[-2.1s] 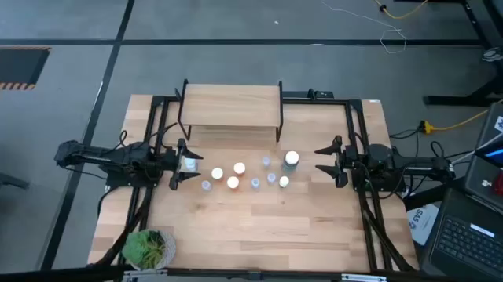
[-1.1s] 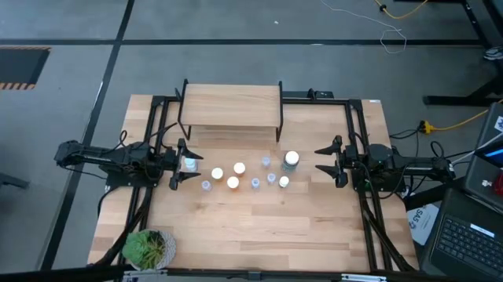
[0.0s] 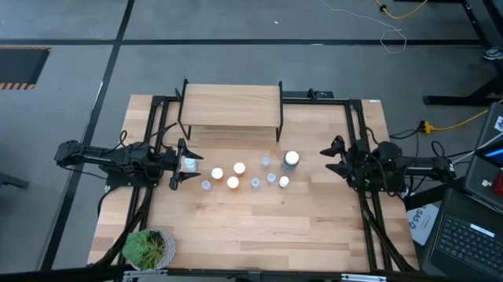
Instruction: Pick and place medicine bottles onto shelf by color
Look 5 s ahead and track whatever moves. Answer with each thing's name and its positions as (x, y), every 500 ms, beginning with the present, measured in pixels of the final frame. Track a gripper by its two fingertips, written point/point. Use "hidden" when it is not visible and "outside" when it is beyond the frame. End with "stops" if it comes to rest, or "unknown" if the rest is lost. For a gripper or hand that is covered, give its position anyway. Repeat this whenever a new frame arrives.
small white-capped bottle: (284, 183) hidden hidden hidden hidden hidden hidden hidden (270, 96) stops
robot's right gripper: (326, 164)/(320, 152) (302, 170)/(301, 157) (281, 190)/(279, 175) (284, 194)/(284, 180) (284, 187)/(284, 174) (283, 184)/(283, 176) (267, 157)/(266, 148) (269, 96)/(271, 88) (271, 98)/(273, 91) (271, 101)/(274, 88) (281, 114)/(285, 100)

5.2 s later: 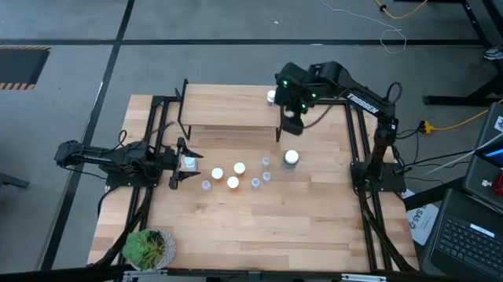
white bottle with blue label: (191, 164) (191, 164) (191, 164) (191, 164) (191, 164) (191, 164) hidden hidden (208, 128) (201, 88) hidden
robot's left gripper: (203, 157)/(200, 172) (191, 148)/(193, 161) (187, 154)/(189, 167) (188, 156)/(190, 169) (187, 152)/(192, 166) (187, 153)/(194, 167) (191, 155)/(196, 166) (193, 160)/(196, 166) (207, 112)/(211, 120) (194, 85)/(200, 90) (191, 84)/(197, 89)
robot's right gripper: (283, 127)/(287, 112) (292, 146)/(295, 131) (288, 156)/(293, 143) (282, 165)/(286, 151) (280, 169)/(284, 154) stops

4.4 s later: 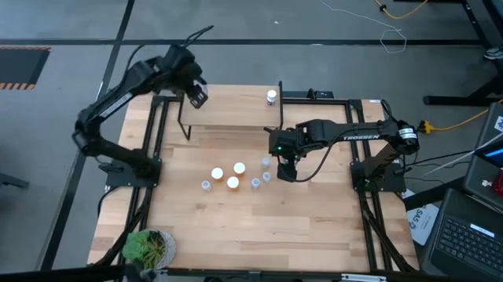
robot's left gripper: (195, 83)/(201, 89) (193, 85)/(199, 91) (189, 81)/(198, 90) (193, 73)/(203, 84) (190, 110)/(195, 123) (171, 123)/(177, 136) (173, 135)/(180, 146) (180, 135)/(185, 146) (184, 132)/(190, 143) stops
robot's right gripper: (279, 168)/(282, 154) (279, 168)/(282, 154) (279, 168)/(282, 154) (279, 168)/(282, 154) (279, 168)/(284, 154) (262, 170)/(263, 155) (280, 167)/(281, 152) (296, 162)/(298, 147) (290, 166)/(293, 151) (289, 162)/(293, 147) (290, 159)/(293, 148)

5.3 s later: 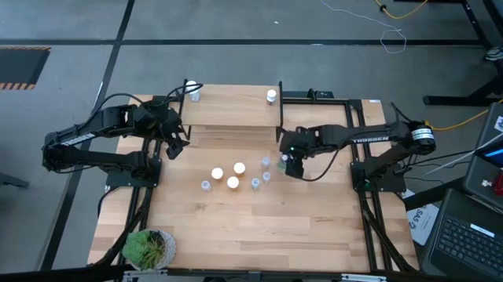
large bottle with green label: (286, 161) (256, 119) (259, 102) (269, 112) (270, 112) (270, 112) (270, 112) (267, 110) (256, 99) (254, 95) (251, 93)
robot's right gripper: (286, 161)/(288, 150) (261, 124)/(263, 109) (264, 107)/(267, 94) (272, 114)/(276, 101) (271, 112)/(275, 97) (269, 110)/(274, 95) (277, 127)/(284, 118) (273, 117)/(275, 114) (260, 108)/(261, 106) (261, 99)/(262, 97) (260, 93)/(262, 92)

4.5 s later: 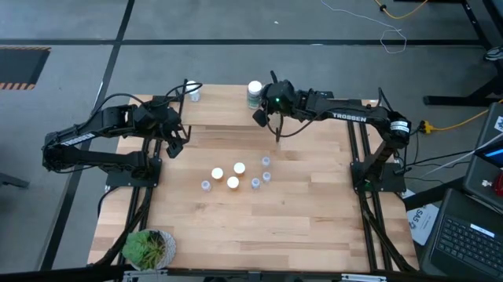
large bottle with green label: (254, 95) (251, 93) (247, 91) stops
robot's right gripper: (261, 99)/(262, 97) (260, 93)/(262, 92) (255, 93)/(256, 92) (251, 93)/(252, 91) (248, 132)/(248, 130) (261, 163)/(260, 161) (261, 175)/(261, 165) (263, 166)/(267, 157) (263, 163)/(267, 155) stops

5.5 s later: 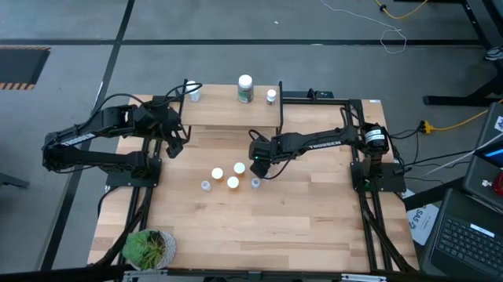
robot's right gripper: (262, 161)/(268, 154) (264, 165)/(270, 158) (265, 164)/(269, 159) (253, 145)/(255, 139) (269, 113)/(272, 107) (270, 112)/(273, 107) (269, 113)/(273, 106) (267, 110)/(273, 101) (271, 157)/(274, 145) (267, 192)/(268, 180) (264, 182)/(266, 170)

